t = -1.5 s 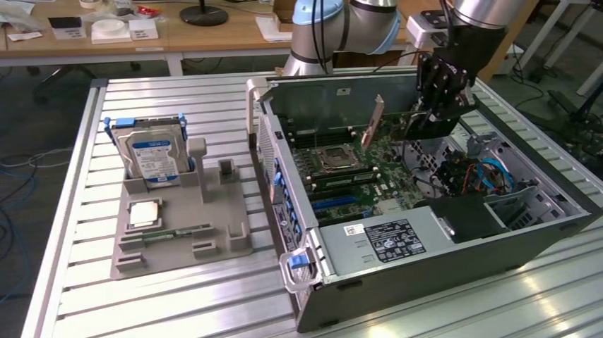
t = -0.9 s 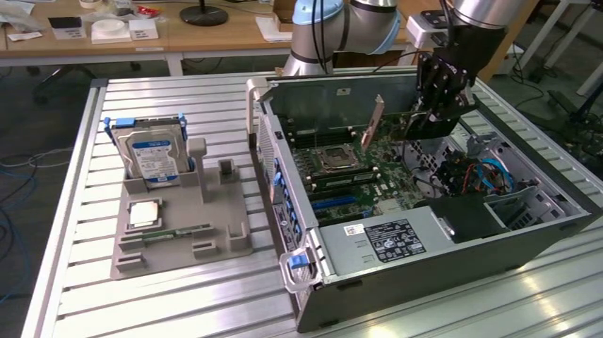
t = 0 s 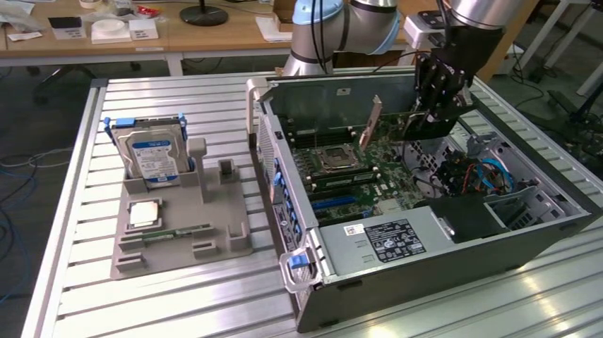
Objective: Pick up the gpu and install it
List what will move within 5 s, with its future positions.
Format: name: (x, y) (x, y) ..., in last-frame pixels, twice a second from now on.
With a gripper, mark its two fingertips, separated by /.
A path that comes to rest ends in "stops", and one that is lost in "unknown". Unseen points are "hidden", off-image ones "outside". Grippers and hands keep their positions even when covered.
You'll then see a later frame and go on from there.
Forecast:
graphics card with metal bracket: (405, 127) (403, 127) (400, 128) (398, 129) (396, 129) (393, 130) (392, 131) (392, 133) (391, 134) (389, 136) (387, 137)
gripper: (418, 121)/(423, 128) (416, 121)/(421, 128) (412, 123)/(416, 130) (411, 123)/(416, 130) (406, 124)/(411, 131) (405, 124)/(409, 132) (405, 125)/(409, 132) (406, 127)/(410, 134) (404, 129)/(408, 136) (402, 130)/(407, 138) (400, 132)/(404, 140)

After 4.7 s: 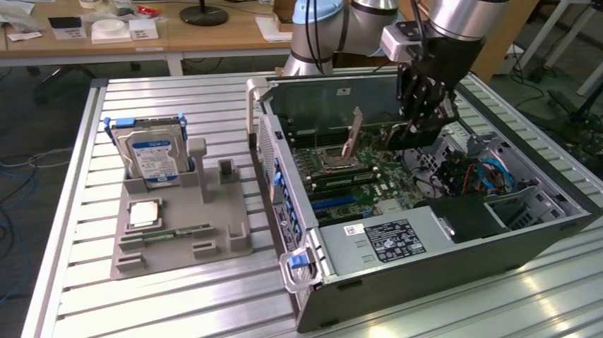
graphics card with metal bracket: (388, 136) (385, 138) (384, 139) (383, 140) (381, 141) (379, 141) (378, 142) stops
gripper: (401, 131)/(406, 138) (398, 133)/(403, 140) (398, 133)/(402, 141) (395, 134)/(400, 141) (391, 135)/(395, 143) (391, 135)/(395, 143) (391, 136)/(395, 144) (391, 136)/(395, 144) (390, 136)/(395, 144) (389, 137)/(393, 144) (386, 138)/(390, 146)

